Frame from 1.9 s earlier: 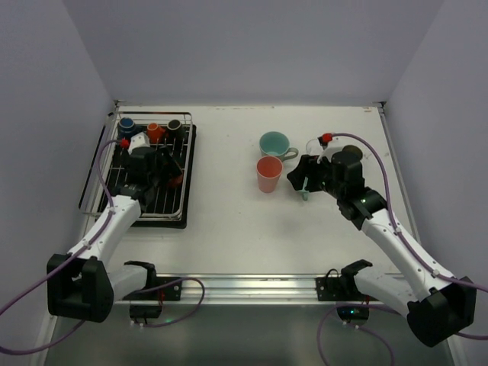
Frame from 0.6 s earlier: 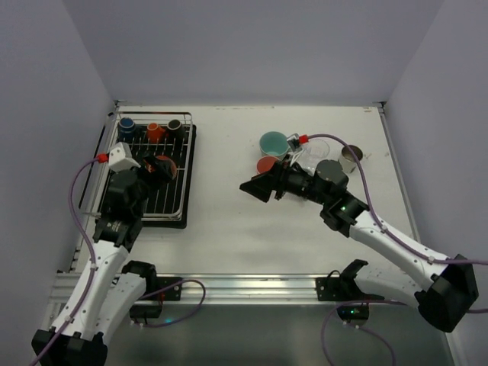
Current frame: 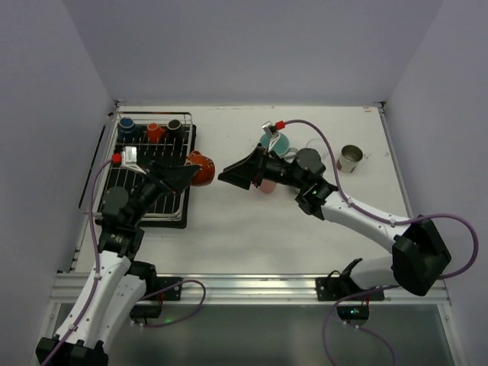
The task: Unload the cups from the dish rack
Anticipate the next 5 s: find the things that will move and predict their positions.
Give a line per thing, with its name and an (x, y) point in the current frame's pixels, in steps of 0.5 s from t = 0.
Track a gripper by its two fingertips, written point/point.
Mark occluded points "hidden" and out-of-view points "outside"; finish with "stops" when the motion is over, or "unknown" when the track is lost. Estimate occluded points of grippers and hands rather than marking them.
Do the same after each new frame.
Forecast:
round orange patterned mug with dark interior: (200, 169) (204, 171) (216, 173) hidden (335, 185) (333, 189) stops
robot's left gripper: (189, 167)/(198, 165) (196, 168)/(201, 168) (199, 165)/(205, 165) (176, 168)/(197, 173) (167, 180)/(192, 185) (168, 181)/(192, 185) (168, 181)/(192, 185) (161, 150)/(187, 144) (161, 133)/(180, 127) (165, 123)/(183, 120) (170, 124)/(184, 122)
robot's right gripper: (219, 177)/(223, 171) (211, 179)/(212, 174) (209, 177)/(209, 177) (296, 153)/(297, 153) (327, 176)/(328, 176) (321, 184)/(322, 184) (318, 183)/(328, 187) (316, 160)/(333, 165) (308, 174)/(322, 175) (302, 177)/(315, 177) (300, 178)/(313, 178)

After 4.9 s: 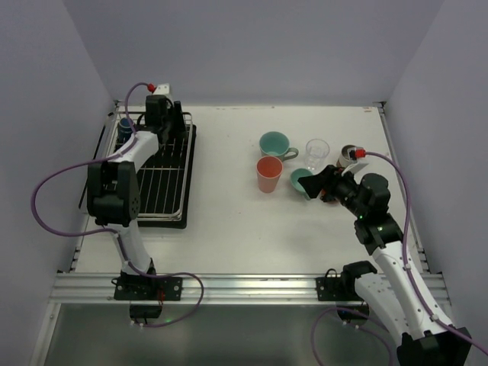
black mug with brown interior: (175, 129) (170, 121) (189, 142) (205, 167) (209, 172) (241, 183) (269, 207) (272, 213) stops
robot's left gripper: (170, 124)/(184, 122) (160, 115)/(175, 112) (164, 124)/(177, 120) (198, 162)/(203, 163) (201, 165)/(204, 166) (186, 156)/(201, 158) (158, 177)/(183, 177) (154, 180)/(180, 179) (153, 179)/(179, 175) (147, 135)/(172, 126) (143, 124)/(165, 117)
robot's right gripper: (300, 178)/(313, 178) (289, 180)/(301, 179) (257, 176)/(266, 173) (230, 172)/(237, 167) (212, 176)/(212, 175) (228, 182)/(228, 182) (272, 211)/(272, 211) (263, 216)/(264, 216) (257, 219)/(267, 213) (254, 201)/(271, 193) (261, 207)/(277, 198)

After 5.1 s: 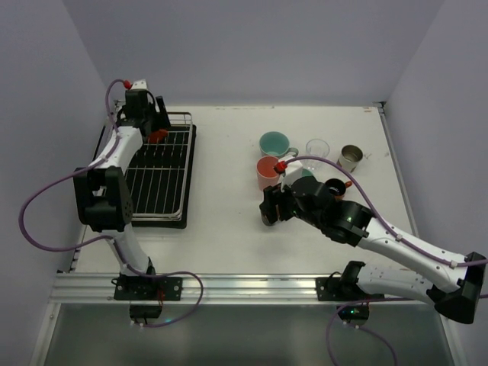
small orange cup: (156, 134) (156, 135) (156, 135) (155, 131) (153, 128) (161, 127) (185, 153) (199, 167) (209, 175) (264, 189) (304, 211)
robot's left gripper: (145, 126)/(166, 121) (143, 126)/(162, 121) (147, 129)/(159, 125) (146, 128)/(158, 125) (143, 121)/(156, 116) (148, 123)/(161, 118) (176, 150)/(184, 150) (196, 162)/(201, 168) (202, 168)/(205, 175) (180, 156)/(199, 167) (165, 172)/(190, 178)
robot's right gripper: (260, 205)/(276, 197) (259, 205)/(274, 196) (259, 208)/(273, 199) (256, 209)/(271, 200) (250, 207)/(264, 198) (225, 190)/(241, 182) (220, 166)/(233, 166) (211, 166)/(217, 171) (207, 170)/(207, 170) (255, 182)/(256, 182) (303, 211)/(304, 211)

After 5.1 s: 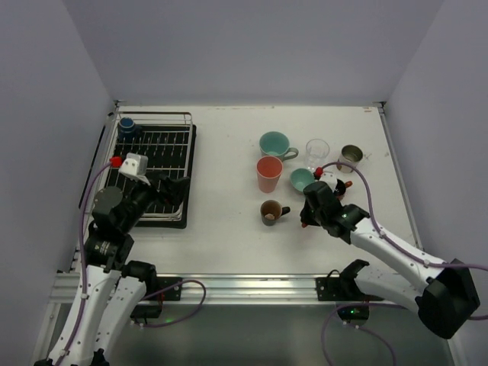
dark blue mug: (127, 128) (127, 128) (127, 128) hidden hidden hidden hidden hidden hidden (156, 130) (192, 154)
robot's left gripper: (164, 172)/(189, 179) (160, 173)/(186, 176) (148, 161)/(175, 157) (127, 136)/(151, 127) (119, 131)/(144, 126) (118, 128)/(142, 124) (119, 123)/(134, 121) (118, 125)/(134, 122) (116, 117)/(133, 112) (138, 122)/(153, 117) (197, 152)/(205, 158)
robot's right gripper: (303, 214)/(304, 214) (296, 214)/(298, 214) (293, 203)/(306, 205) (292, 206)/(303, 205) (285, 206)/(295, 203) (280, 208)/(290, 206) (280, 208)/(290, 205) (282, 205)/(292, 202) (277, 203)/(287, 200) (258, 187)/(268, 185) (248, 169)/(254, 174)

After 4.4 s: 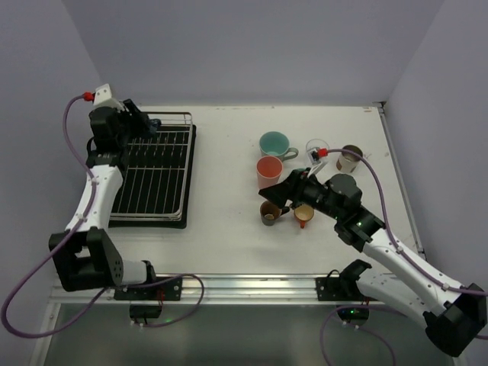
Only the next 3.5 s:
dark blue mug: (149, 126) (185, 150) (221, 173) (231, 177) (245, 180) (318, 194) (333, 213) (330, 216)
robot's left gripper: (131, 121)/(146, 115) (193, 149)/(202, 153) (213, 161)/(217, 172) (221, 164)/(224, 176) (218, 166)/(228, 186) (194, 173)/(215, 187) (182, 181)/(205, 196) (180, 182)/(203, 196)
robot's right gripper: (260, 191)/(271, 188) (250, 171)/(257, 174) (237, 169)/(238, 174) (231, 170)/(229, 172) (242, 175)/(242, 175) (313, 190)/(316, 190) (328, 208)/(331, 209) (321, 212)/(324, 213)

